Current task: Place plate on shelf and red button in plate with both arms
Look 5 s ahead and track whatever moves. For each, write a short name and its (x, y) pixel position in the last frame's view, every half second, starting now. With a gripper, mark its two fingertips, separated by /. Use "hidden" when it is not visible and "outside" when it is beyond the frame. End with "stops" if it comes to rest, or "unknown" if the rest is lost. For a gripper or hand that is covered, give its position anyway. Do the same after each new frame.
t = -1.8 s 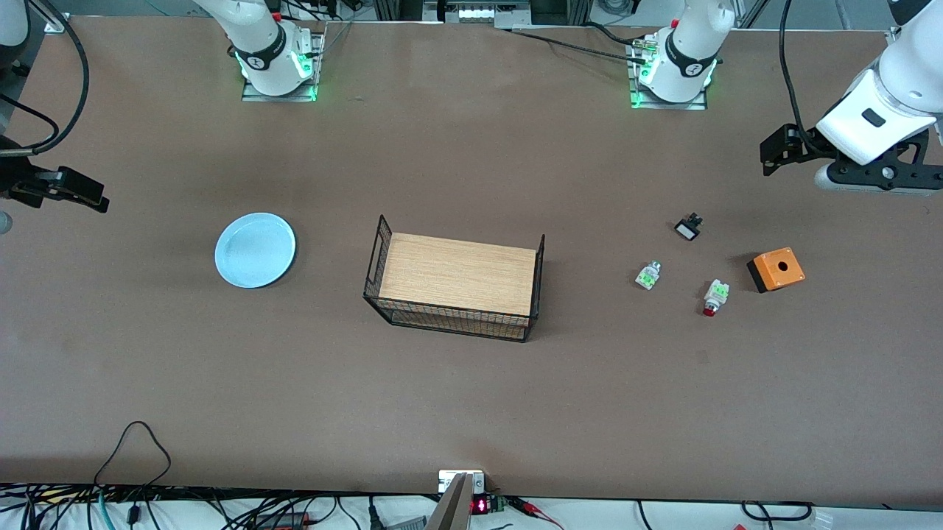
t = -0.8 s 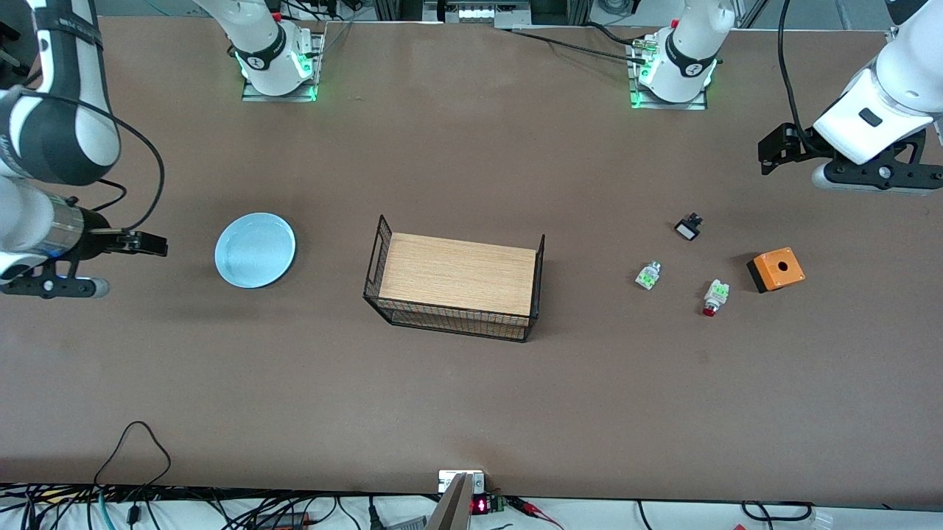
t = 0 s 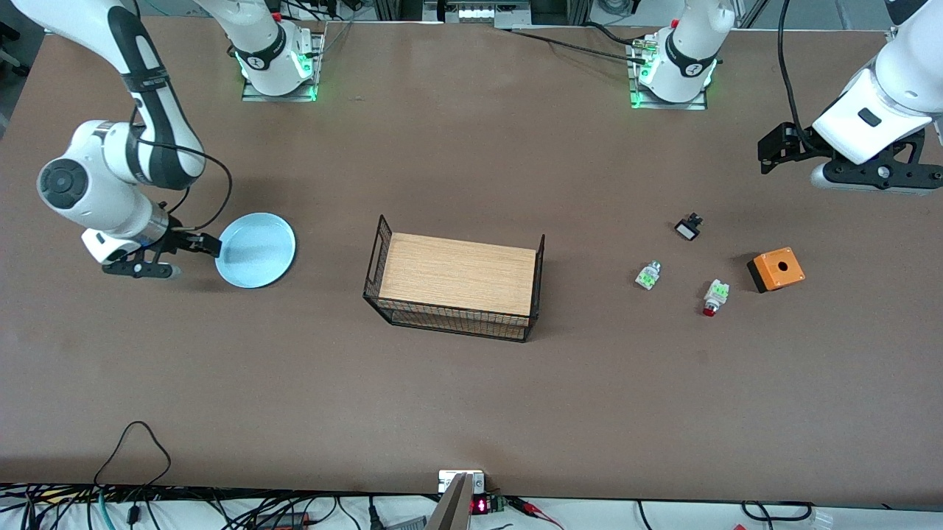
light blue plate: (255, 249) (255, 249) (255, 249) (255, 248) (260, 239) (256, 229) (253, 218) (326, 211) (408, 220) (436, 235) (446, 248)
robot's right gripper: (175, 250)/(215, 253) (196, 244)/(234, 244) (206, 244)/(233, 243) (219, 243)/(228, 243) (220, 238)/(222, 238) (212, 222)/(213, 222) (193, 199)/(194, 199) (284, 167)/(285, 168) (381, 179)/(382, 180) (419, 192)/(420, 193) (425, 213)/(426, 214)

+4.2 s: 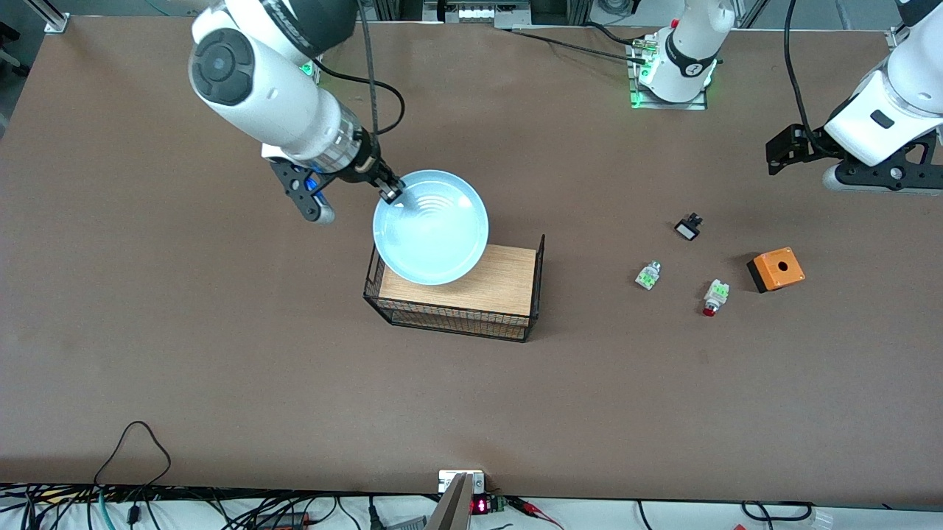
light blue plate: (430, 227) (440, 240) (449, 253) (458, 265) stops
robot's left gripper: (772, 170)/(834, 172) (773, 170)/(835, 172) (771, 170)/(833, 173) (758, 182)/(817, 186) (751, 184)/(810, 188) (717, 242)/(764, 255) (703, 284)/(741, 302) (699, 285)/(733, 303) (706, 291)/(722, 299) (697, 278)/(713, 289) (643, 243)/(660, 256)
robot's right gripper: (397, 185)/(398, 186) (425, 195)/(426, 196) (425, 222)/(426, 222) (421, 225)/(428, 235) (387, 206)/(412, 242) (260, 194)/(300, 223) (109, 219)/(159, 235) (68, 207)/(124, 221) (75, 202)/(131, 210) (72, 193)/(129, 198) (83, 202)/(139, 206)

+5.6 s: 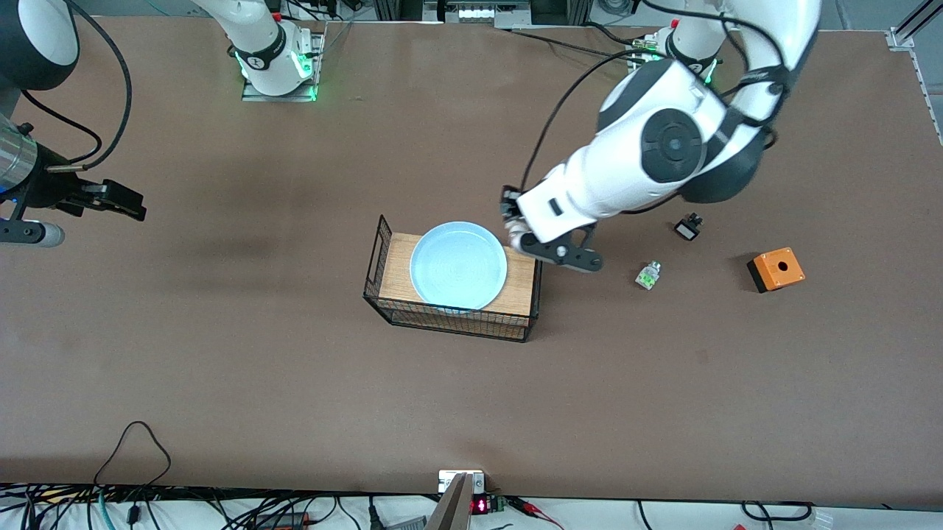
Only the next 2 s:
red button with green-white body: (519, 233) hidden hidden (466, 262) (466, 262)
robot's left gripper: (508, 217)/(528, 223) (466, 254)/(484, 259) (454, 251)/(485, 261) (507, 242)/(554, 252) (634, 225)/(688, 238)

